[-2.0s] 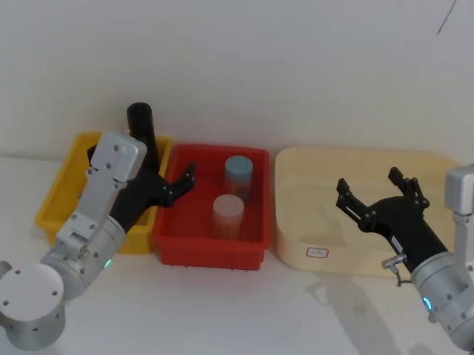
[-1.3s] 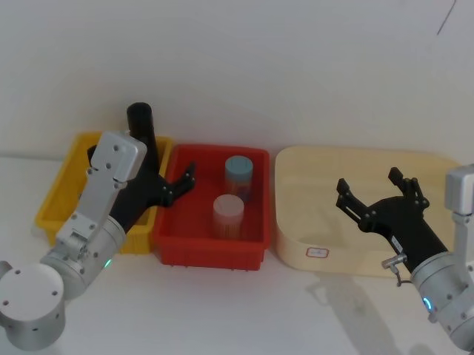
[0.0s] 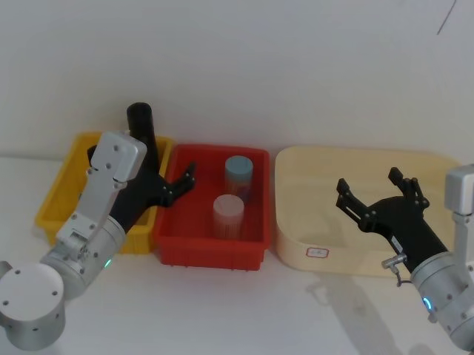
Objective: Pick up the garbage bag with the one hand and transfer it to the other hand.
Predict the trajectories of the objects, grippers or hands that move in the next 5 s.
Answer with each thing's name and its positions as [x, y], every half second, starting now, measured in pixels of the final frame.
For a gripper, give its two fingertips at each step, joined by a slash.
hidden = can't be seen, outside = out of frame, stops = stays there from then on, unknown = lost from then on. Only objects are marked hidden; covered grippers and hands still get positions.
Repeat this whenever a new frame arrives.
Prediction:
robot's left gripper: [150, 137]/[196, 163] [153, 136]/[199, 163] [141, 95]/[190, 126] [83, 93]/[134, 120] [54, 133]/[103, 154] [63, 150]/[109, 167] [79, 157]/[123, 170] [89, 157]/[131, 170] [98, 152]/[139, 165] [101, 151]/[142, 164] [101, 150]/[142, 164]
robot's right gripper: [341, 179]/[391, 168] [338, 178]/[388, 166] [322, 146]/[369, 131] [293, 124]/[335, 108] [284, 129]/[323, 114] [278, 135]/[316, 121] [271, 139]/[309, 123] [266, 142]/[303, 125] [257, 160]/[292, 143] [237, 189]/[268, 171] [223, 194]/[253, 175]

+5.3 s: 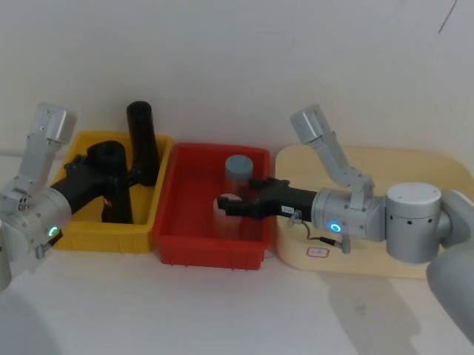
black garbage bag roll: [113, 183] [113, 183] [113, 183] [113, 183] [113, 183] [113, 183] [113, 182] [113, 172] [128, 133] [159, 88] [224, 92]
pink-lidded toothpick jar: [228, 217] [228, 217] [228, 217] [228, 217] [228, 217] [227, 217] [227, 217] [226, 207] [248, 167] [291, 116] [365, 109]
robot's left gripper: [102, 150]/[143, 164] [102, 150]/[143, 163] [102, 150]/[143, 163] [102, 150]/[143, 163] [102, 150]/[143, 163] [104, 150]/[141, 162] [112, 153]/[133, 160] [111, 147]/[131, 154] [114, 91]/[136, 97] [153, 47]/[174, 53] [222, 53]/[242, 59]
robot's right gripper: [217, 199]/[246, 179] [212, 204]/[241, 183] [210, 210]/[238, 188] [210, 211]/[235, 191] [213, 208]/[232, 193] [213, 208]/[232, 194] [213, 208]/[232, 194] [213, 203]/[232, 188] [225, 153]/[245, 139] [281, 98]/[306, 85] [358, 89]/[386, 78]

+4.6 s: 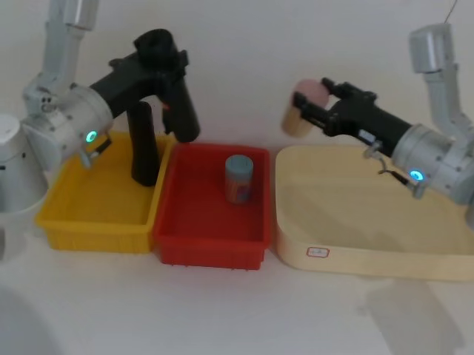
black garbage bag roll: [170, 86] [238, 94] [296, 95] [321, 105] [335, 125] [352, 132] [366, 134] [371, 136] [374, 135] [380, 140] [378, 143]
pink-lidded toothpick jar: [304, 109] [380, 109] [438, 148] [407, 218] [391, 214] [384, 210] stops
robot's left gripper: [165, 46]/[187, 52] [238, 55]/[257, 61] [298, 55]/[317, 62] [325, 66]/[344, 73] [339, 92]/[357, 100] [358, 94]/[376, 102] [376, 95]/[395, 105] [380, 99]/[398, 110] [384, 96]/[403, 108] [394, 102]/[414, 114] [388, 109]/[407, 121]
robot's right gripper: [296, 92]/[322, 79] [370, 92]/[399, 82] [430, 129]/[462, 123] [429, 147]/[467, 142] [424, 151]/[467, 145] [396, 159]/[436, 148] [382, 166]/[420, 153] [382, 159]/[422, 148] [372, 161]/[410, 145] [371, 162]/[408, 146] [368, 159]/[403, 144]

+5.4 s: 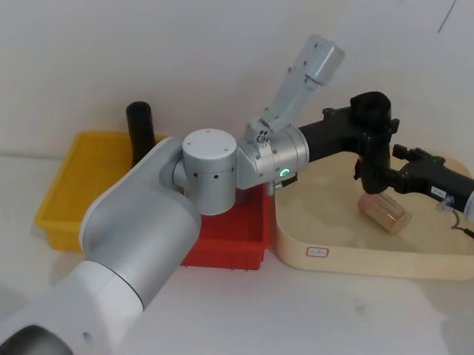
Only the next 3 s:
black garbage bag roll: [373, 143] [371, 142] [370, 141] [365, 160] [360, 189] [362, 189] [357, 188]
robot's left gripper: [380, 109]/[399, 122] [377, 109]/[396, 122] [376, 109]/[395, 122] [375, 109]/[396, 123] [367, 104]/[404, 129] stops
robot's right gripper: [364, 157]/[393, 144] [363, 156]/[389, 145] [363, 155]/[387, 145] [364, 155]/[387, 145] [369, 152]/[393, 143] [382, 146]/[418, 138] [387, 144]/[423, 138]

